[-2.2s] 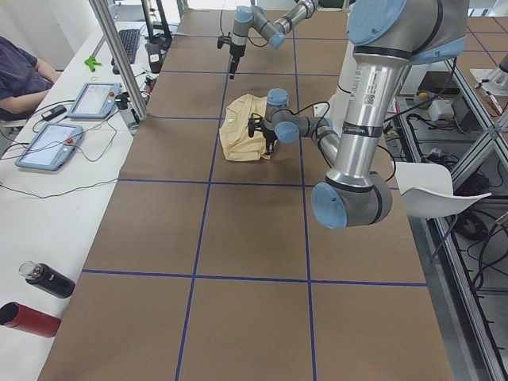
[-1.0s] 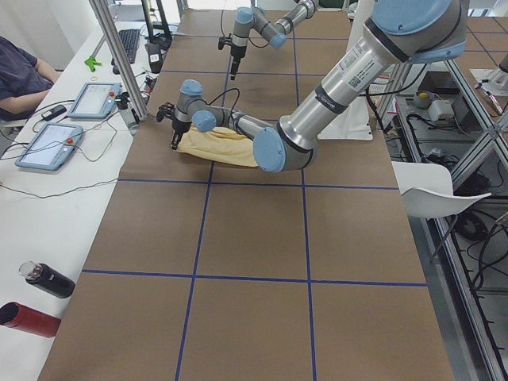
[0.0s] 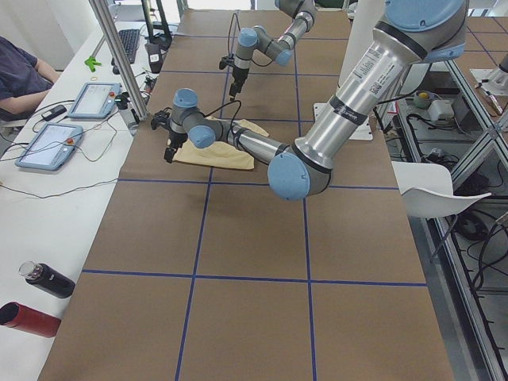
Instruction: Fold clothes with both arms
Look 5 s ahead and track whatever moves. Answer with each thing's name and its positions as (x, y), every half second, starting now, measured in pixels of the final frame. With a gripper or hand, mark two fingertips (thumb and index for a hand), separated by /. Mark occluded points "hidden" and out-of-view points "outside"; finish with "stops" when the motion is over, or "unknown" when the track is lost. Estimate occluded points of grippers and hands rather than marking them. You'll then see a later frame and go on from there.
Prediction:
pale yellow shirt: (221, 145) (221, 145) (221, 145) (221, 145) (224, 143) (235, 131) (240, 125) (244, 121) stops
robot's right gripper: (232, 101)/(238, 93) (239, 118)/(245, 109) (242, 124)/(246, 119) (244, 123)/(245, 121) (247, 120)/(247, 119) (257, 103)/(257, 103) (265, 96)/(265, 96) (266, 99)/(268, 94) (260, 111)/(263, 101) (257, 118)/(258, 113) (258, 115)/(258, 115)

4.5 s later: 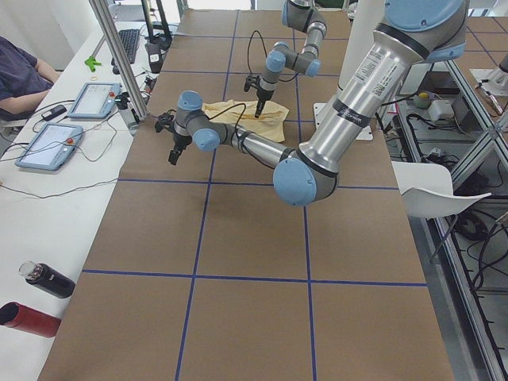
robot's left gripper: (174, 164)/(183, 150) (174, 164)/(183, 150) (174, 163)/(184, 149) (175, 163)/(185, 149) (177, 162)/(187, 147) (213, 151)/(219, 135) (258, 143)/(258, 127) (277, 141)/(275, 126) (281, 139)/(279, 127) stops
robot's right gripper: (257, 118)/(258, 112) (258, 115)/(258, 115) (257, 104)/(257, 104) (258, 97)/(258, 96) (257, 100)/(257, 91) (256, 97)/(257, 86) stops

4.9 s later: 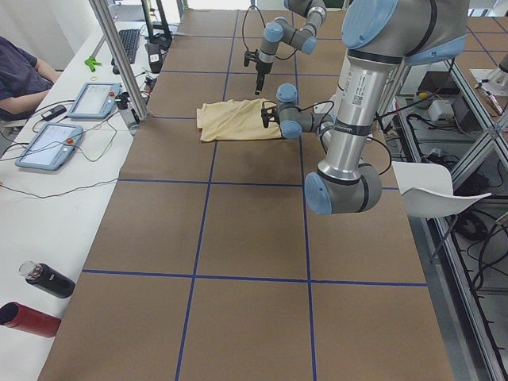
pale yellow shirt: (242, 121) (242, 121) (242, 121) (242, 121) (241, 121) (240, 121) (240, 121) (240, 121) (241, 119) (246, 117) (263, 113)
standing person's right hand (as seen in image): outside outside outside outside outside outside outside (116, 21)/(118, 26) outside outside (72, 3)/(75, 6)
robot's left gripper: (283, 138)/(281, 128) (283, 137)/(282, 129) (282, 134)/(282, 133) (282, 132)/(282, 131) (282, 131)/(282, 131) (282, 131)/(282, 131) (282, 131)/(282, 131) (282, 131)/(282, 130) (283, 128)/(283, 128) (286, 120)/(286, 120) (304, 106)/(304, 106)
robot's right gripper: (257, 95)/(258, 84) (257, 95)/(258, 84) (257, 95)/(258, 84) (261, 98)/(263, 88) (262, 105)/(265, 96) (263, 107)/(265, 99) (263, 105)/(264, 103) (263, 102)/(263, 102) (265, 99)/(265, 99) (272, 94)/(272, 94) (288, 84)/(288, 84)

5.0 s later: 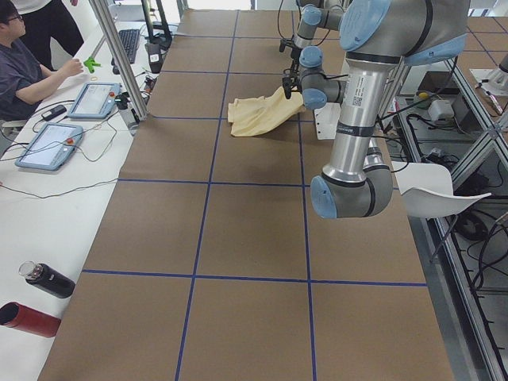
pale yellow shirt: (264, 113) (261, 115) (257, 116) (254, 118) (251, 118) stops
seated person's hand: (77, 60)/(83, 64) (89, 60)/(95, 65) (101, 61)/(107, 65) (113, 61)/(119, 66) (113, 62)/(120, 67) (113, 62)/(120, 67) (113, 62)/(120, 67) (113, 62)/(120, 67) (113, 62)/(119, 67) (111, 63)/(118, 67) (68, 70)/(72, 76)
standing person's left hand (as seen in image): outside outside outside (91, 44)/(93, 50) (91, 44)/(93, 50) (91, 44)/(93, 50) (91, 44)/(93, 50) (91, 44)/(93, 50) (100, 46)/(102, 53) (110, 49)/(112, 57) (108, 60)/(112, 68)
standing person's right hand (as seen in image): (72, 3)/(75, 6) (79, 11)/(83, 14) (85, 20)/(90, 22) (91, 28)/(98, 30) stops
robot's left gripper: (304, 106)/(304, 105) (296, 109)/(296, 109) (274, 108)/(274, 108) (254, 111)/(254, 111) (239, 117)/(239, 117) (228, 125)/(228, 125) (226, 133)/(227, 121) stops
robot's right gripper: (289, 84)/(289, 84) (283, 88)/(283, 88) (269, 90)/(269, 90) (257, 92)/(257, 92) (246, 92)/(246, 92) (235, 99)/(236, 97) (232, 100)/(236, 91) (240, 106)/(243, 97) (244, 107)/(247, 101) (239, 100)/(239, 100) (230, 97)/(231, 96)

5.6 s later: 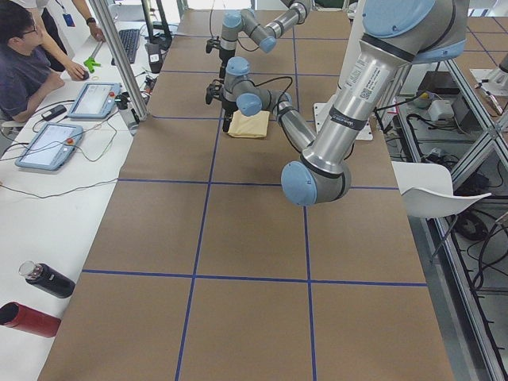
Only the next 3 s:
seated person's hand: (59, 75)/(64, 82) (57, 75)/(63, 82) (55, 76)/(62, 83) (46, 86)/(52, 91) (40, 94)/(45, 96) (44, 90)/(49, 93) (48, 87)/(52, 90)
standing person's right hand (as seen in image): (94, 37)/(102, 41) (92, 35)/(100, 39) (92, 33)/(99, 36) (108, 31)/(117, 32) (122, 29)/(131, 29) stops
robot's left gripper: (225, 132)/(229, 117) (218, 140)/(227, 126) (199, 178)/(214, 164) (203, 229)/(220, 210) (222, 266)/(235, 240) (233, 270)/(245, 244) (231, 274)/(242, 247)
robot's right gripper: (223, 84)/(225, 77) (230, 54)/(231, 44) (245, 27)/(242, 19) (265, 9)/(261, 1) (271, 6)/outside stops

